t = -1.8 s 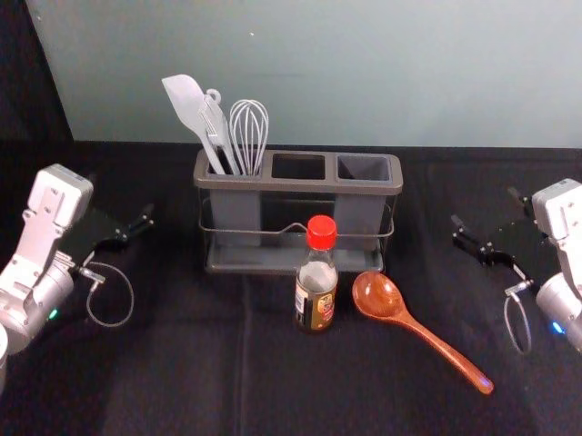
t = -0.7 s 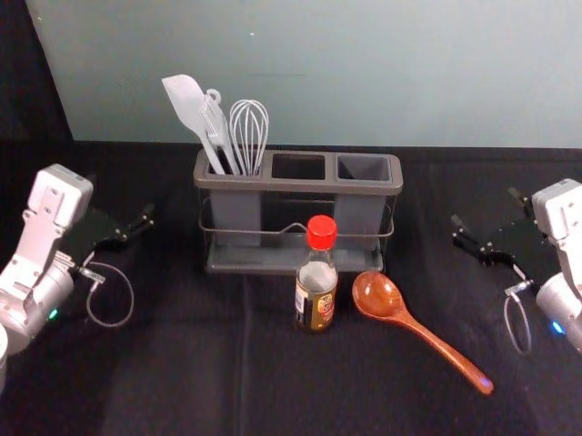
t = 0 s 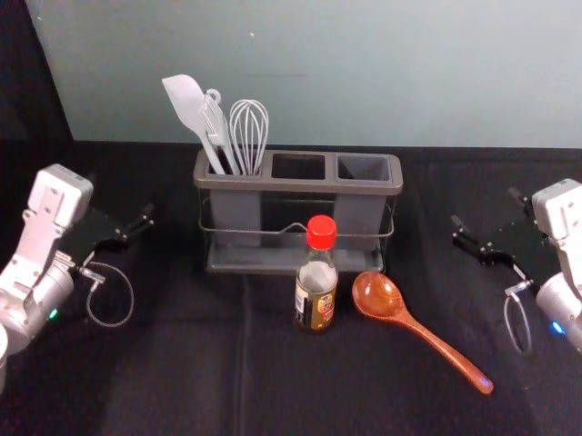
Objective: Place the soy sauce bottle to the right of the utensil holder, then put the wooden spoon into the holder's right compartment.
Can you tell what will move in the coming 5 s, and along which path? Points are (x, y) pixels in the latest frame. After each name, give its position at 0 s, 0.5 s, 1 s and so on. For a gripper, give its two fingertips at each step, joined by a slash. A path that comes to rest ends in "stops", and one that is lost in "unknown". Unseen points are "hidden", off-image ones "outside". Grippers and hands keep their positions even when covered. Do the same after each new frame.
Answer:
soy sauce bottle with red cap: (316, 277) (316, 277) (316, 277) (316, 277) (316, 277) (316, 277) (316, 277) (316, 277) (320, 272) (339, 265) (401, 258)
robot's right gripper: (455, 222)/(508, 195) (455, 223)/(508, 196) (456, 266)/(505, 229) (407, 299)/(445, 251) (344, 280)/(381, 232) (305, 256)/(342, 208) (293, 253)/(330, 208) (293, 245)/(324, 209) (298, 238)/(313, 220) (315, 228)/(330, 209) (389, 219)/(406, 202)

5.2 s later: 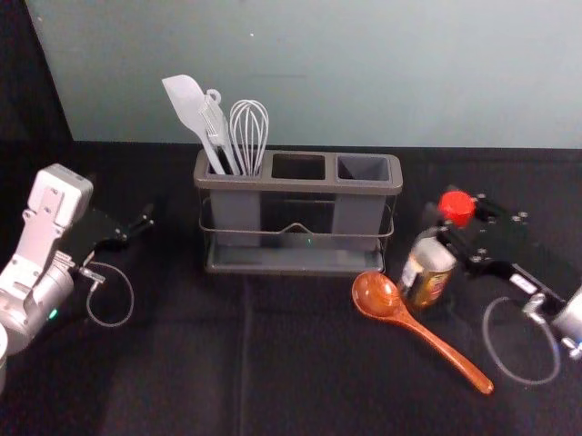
soy sauce bottle with red cap: (434, 254) (465, 236) (449, 218) (432, 212) (419, 208) (413, 209) stops
robot's right gripper: (431, 211)/(448, 197) (473, 188)/(489, 180) (454, 171)/(470, 164) (427, 165)/(443, 157) (416, 159)/(432, 152) (408, 154)/(441, 138) (409, 156)/(453, 128) (380, 228)/(422, 191) (370, 303)/(409, 267) (370, 307)/(410, 272) (371, 318)/(410, 281)

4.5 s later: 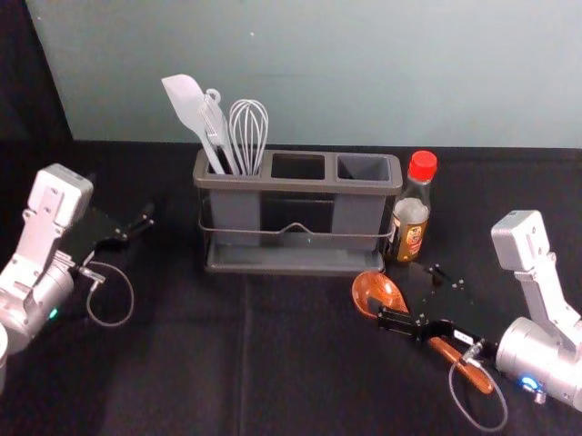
robot's right gripper: (370, 307)/(410, 272) (371, 318)/(410, 281) (387, 322)/(428, 283) (368, 313)/(408, 280) (361, 309)/(401, 278) (358, 307)/(398, 275) (350, 314)/(390, 282) (351, 312)/(391, 279) (347, 315)/(386, 281) (342, 321)/(381, 287) (340, 320)/(379, 286)

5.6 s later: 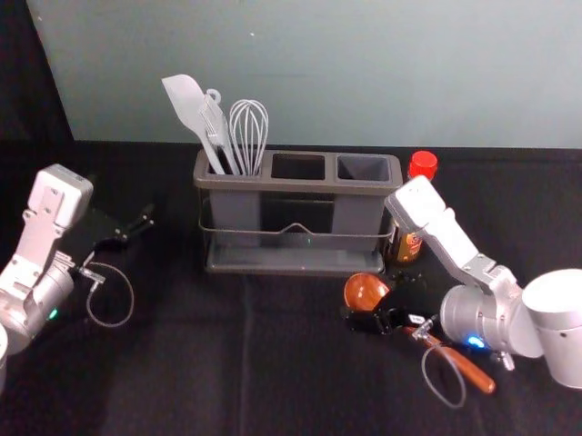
wooden spoon: (406, 325) (406, 312) (407, 252) (405, 207) (398, 185) (392, 163) (380, 134) (365, 100) (350, 65) (346, 113) (350, 138)
robot's right gripper: (346, 315)/(379, 285) (340, 310)/(369, 270) (337, 223)/(375, 181) (354, 201)/(397, 160) (353, 202)/(396, 160) (349, 178)/(393, 137) (315, 75)/(360, 38) (307, 29)/outside (308, 38)/(352, 14) (306, 83)/(348, 61) (312, 108)/(352, 88)

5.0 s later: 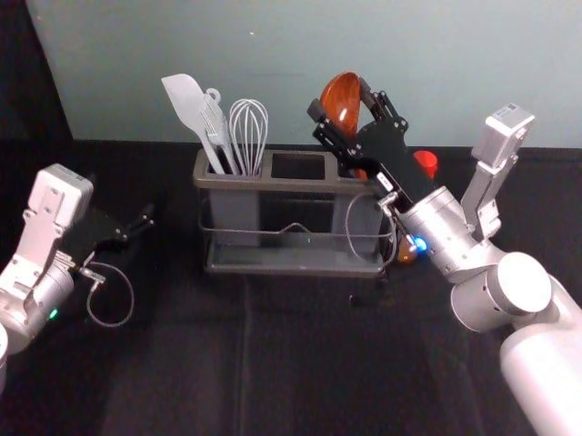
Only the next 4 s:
wooden spoon: (350, 138) (351, 148) (346, 163) stops
robot's right gripper: (312, 108)/(352, 88) (314, 113)/(358, 91) (354, 62)/(406, 44) (441, 58)/(502, 40) (488, 105)/(556, 83) (473, 168)/(533, 148) (465, 196)/(521, 174) stops

